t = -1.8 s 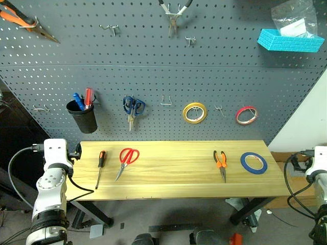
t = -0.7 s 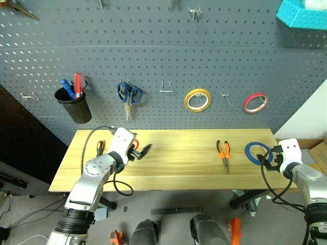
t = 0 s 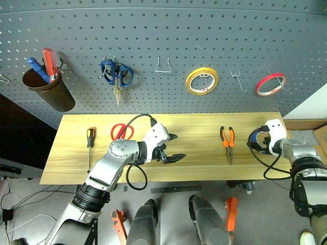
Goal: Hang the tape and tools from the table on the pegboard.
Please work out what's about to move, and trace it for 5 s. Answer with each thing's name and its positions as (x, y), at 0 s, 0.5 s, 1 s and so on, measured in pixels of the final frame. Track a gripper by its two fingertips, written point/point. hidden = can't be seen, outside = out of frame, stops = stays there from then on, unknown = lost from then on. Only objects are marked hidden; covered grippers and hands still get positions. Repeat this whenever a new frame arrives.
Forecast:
blue tape roll: (262, 141) (264, 141) (274, 138) (258, 114) (241, 89) (233, 84) (234, 83) (234, 83) (231, 83) (229, 82) (232, 84)
orange and black pliers: (228, 143) (228, 143) (231, 143) (230, 142) (228, 141) (228, 141) (227, 141) (226, 140) (215, 137) (196, 105) (179, 51)
left gripper: (178, 137)/(186, 155) (180, 140)/(187, 160) (188, 130)/(195, 152) (188, 115)/(197, 137) (188, 101)/(198, 123) (175, 109)/(183, 129) (173, 116)/(179, 137) (174, 119)/(180, 139) (161, 114)/(171, 132) (137, 108)/(151, 123) (125, 105)/(141, 120)
right gripper: (251, 145)/(267, 137) (256, 147)/(264, 142) (266, 148)/(271, 145) (246, 127)/(251, 124) (226, 106)/(232, 103) (217, 129)/(235, 124) (217, 138)/(234, 135) (220, 139)/(230, 138) (212, 140)/(218, 139) (194, 114)/(200, 113) (176, 67)/(183, 65)

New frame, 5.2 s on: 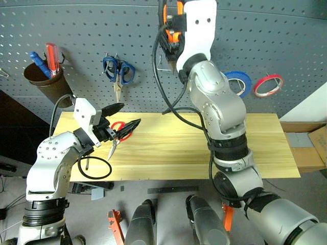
orange and black pliers: (173, 30) (166, 27) (166, 50) (168, 63) stops
red-handled scissors: (118, 137) (119, 138) (119, 138) (119, 138) (119, 138) (119, 138) (120, 137) (119, 134) (115, 125) (108, 104) (107, 86)
left gripper: (125, 104)/(141, 119) (134, 101)/(150, 116) (135, 100)/(151, 116) (134, 106)/(151, 119) (122, 133)/(139, 138) (110, 140)/(127, 144) (109, 143)/(120, 145) (113, 141)/(117, 143) (107, 134)/(112, 136) (99, 116)/(104, 118) (96, 97)/(102, 100)
right gripper: (170, 47)/(176, 45) (163, 45)/(169, 44) (163, 66)/(171, 64) (158, 82)/(176, 76) (152, 119)/(176, 101) (143, 144)/(162, 124) (141, 153)/(158, 131) (149, 147)/(165, 125) (159, 141)/(173, 117) (162, 139)/(173, 110) (161, 133)/(172, 103)

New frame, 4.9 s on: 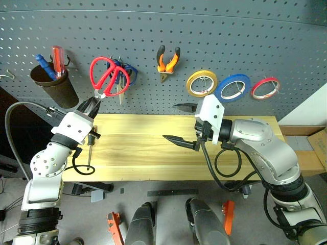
blue tape roll: (232, 88) (232, 88) (231, 87) (232, 85) (233, 84) (235, 81) (238, 79) (241, 78) (239, 83) (238, 86) (237, 87)
orange and black pliers: (167, 63) (167, 63) (167, 62) (167, 59) (168, 57) (166, 53) (167, 50) (168, 48) (172, 54) (171, 60) hidden
red-handled scissors: (105, 85) (115, 88) (118, 87) (117, 82) (117, 77) (113, 73) (113, 71) (113, 68) (120, 72) (124, 76) (124, 77)
black and orange screwdriver: (90, 146) (90, 146) (90, 146) (90, 144) (89, 142) (85, 141) (82, 140) (82, 137) (75, 53) hidden (34, 28)
left gripper: (95, 96)/(101, 100) (104, 97)/(109, 101) (103, 103)/(110, 106) (91, 117)/(103, 119) (79, 131)/(97, 132) (79, 133)/(95, 134) (79, 133)/(88, 134) (82, 131)/(86, 131) (72, 52)/(81, 52) (11, 0)/(22, 0) (24, 16)/(34, 16)
right gripper: (162, 135)/(172, 106) (156, 122)/(169, 91) (149, 119)/(164, 88) (141, 129)/(155, 103) (132, 140)/(146, 118) (129, 138)/(144, 117) (130, 135)/(146, 111) (129, 130)/(142, 101) (133, 120)/(144, 86) (128, 102)/(142, 68) (119, 96)/(134, 62)

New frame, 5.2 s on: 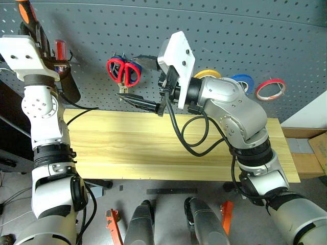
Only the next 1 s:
blue tape roll: (237, 87) (232, 90) (225, 93)
red-handled scissors: (124, 78) (123, 82) (123, 88)
black and orange screwdriver: (34, 28) (42, 49) (56, 73)
left gripper: (30, 22)/(39, 22) (66, 48)/(82, 53) (115, 77)/(139, 89)
right gripper: (116, 94)/(131, 59) (137, 106)/(153, 76) (165, 120)/(181, 96)

